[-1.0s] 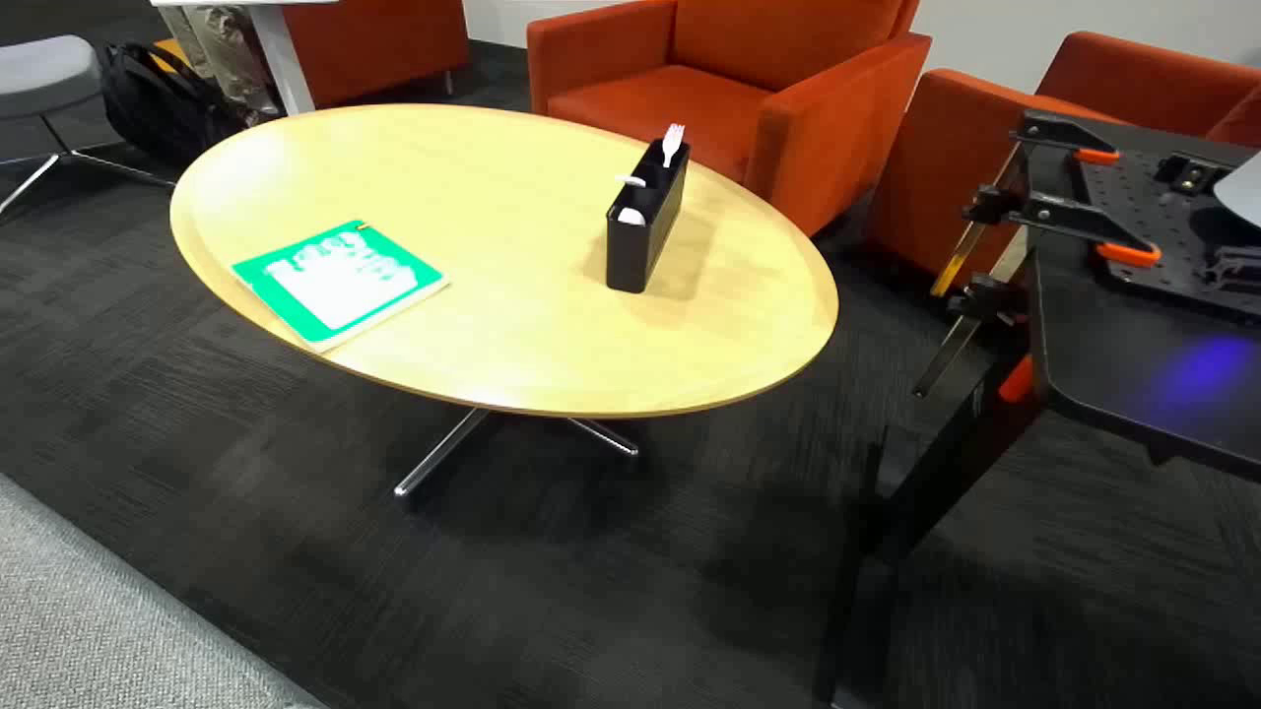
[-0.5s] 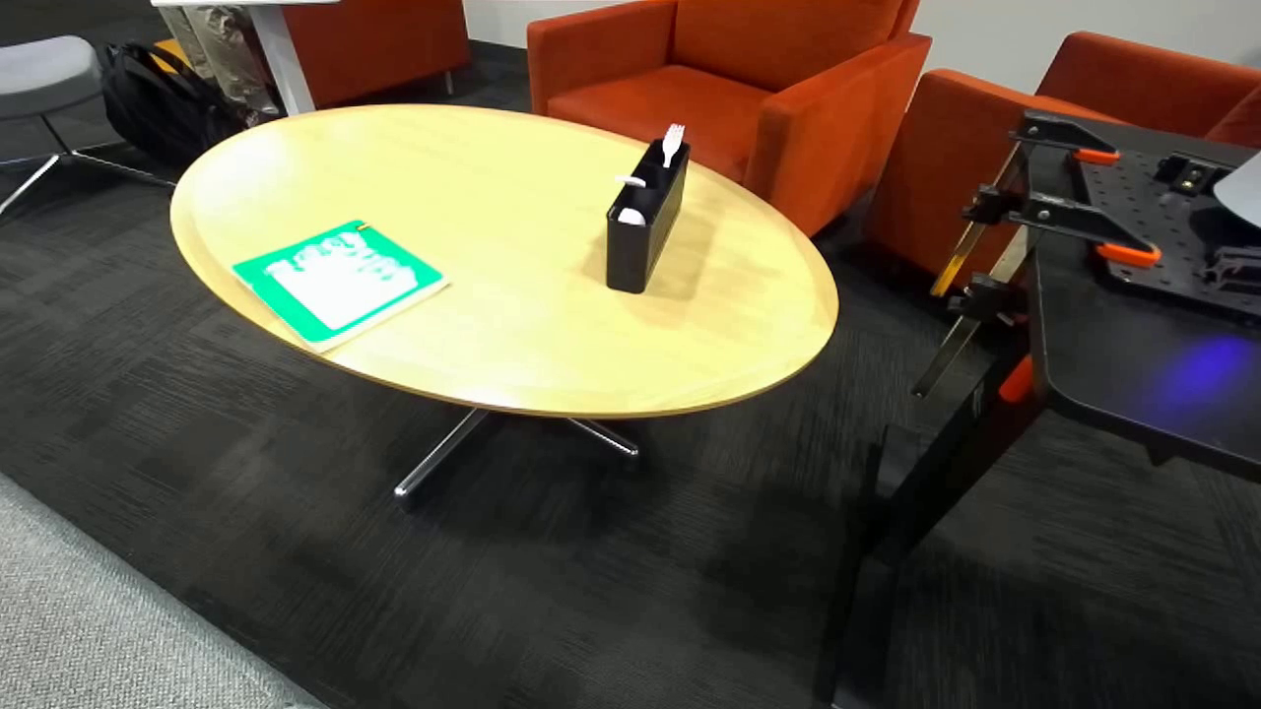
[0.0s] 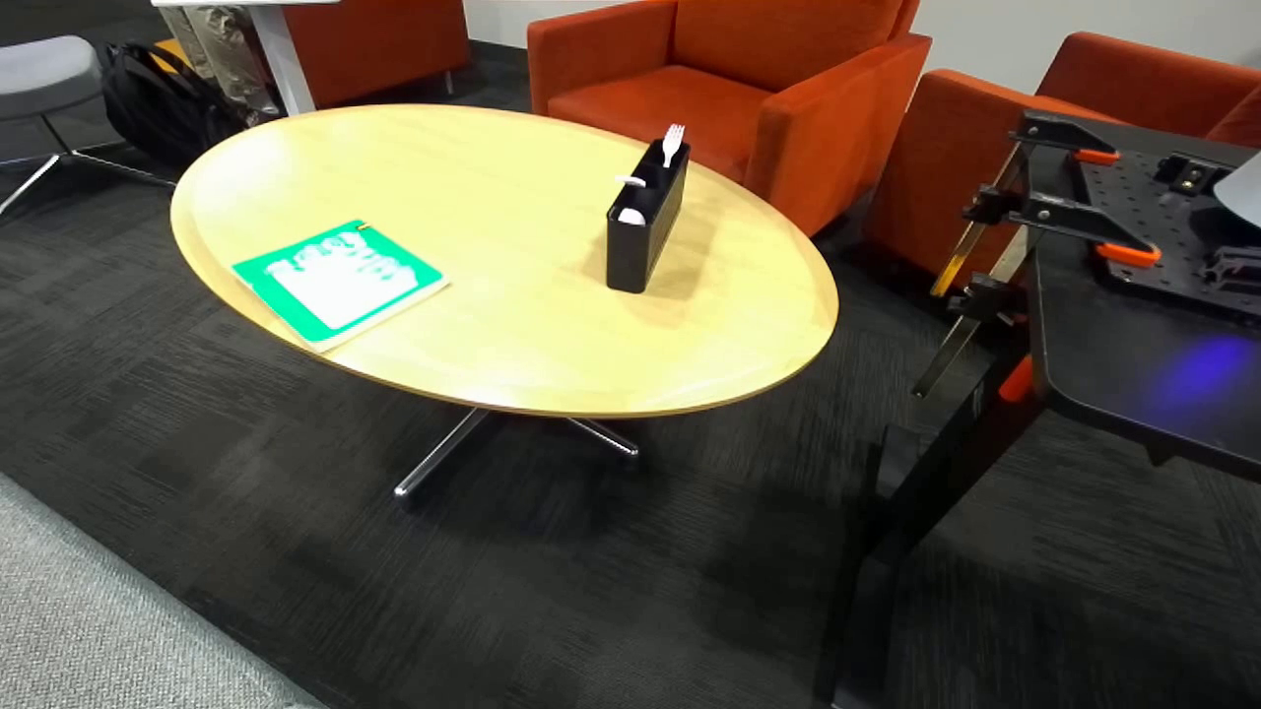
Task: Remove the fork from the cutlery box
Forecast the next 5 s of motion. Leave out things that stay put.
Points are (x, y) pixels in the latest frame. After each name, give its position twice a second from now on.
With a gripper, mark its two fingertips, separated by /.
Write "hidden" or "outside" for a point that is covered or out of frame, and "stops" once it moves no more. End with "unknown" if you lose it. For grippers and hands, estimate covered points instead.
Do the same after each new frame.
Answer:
gripper: outside outside outside outside (720, 46)/(652, 34) (717, 96)/(658, 85) (711, 105)/(660, 96) (697, 123)/(666, 118) (685, 136)/(659, 132) (675, 142)/(654, 139) (676, 145)/(656, 143)

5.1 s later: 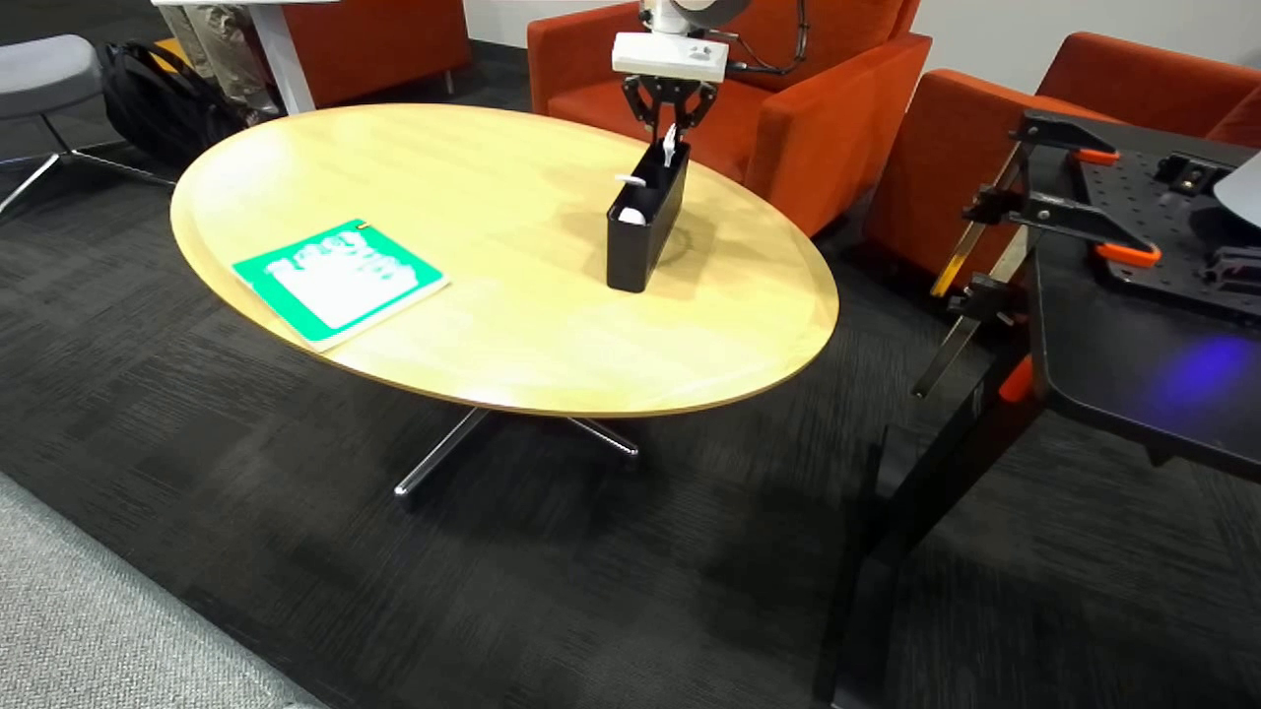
white plastic fork: (662, 173) (662, 173) (658, 171) (656, 169) (654, 167) (664, 133) (703, 79) (757, 96) (739, 168) (719, 235) (693, 268)
gripper: (676, 145)/(657, 143) (679, 153)/(661, 151) (673, 159)/(656, 157) (670, 155)/(652, 153) (666, 150)/(652, 148) (675, 115)/(661, 113) (715, 60)/(699, 58) (771, 77)/(754, 76) (778, 158)/(759, 157) (730, 223)/(713, 219) (707, 262)/(692, 257)

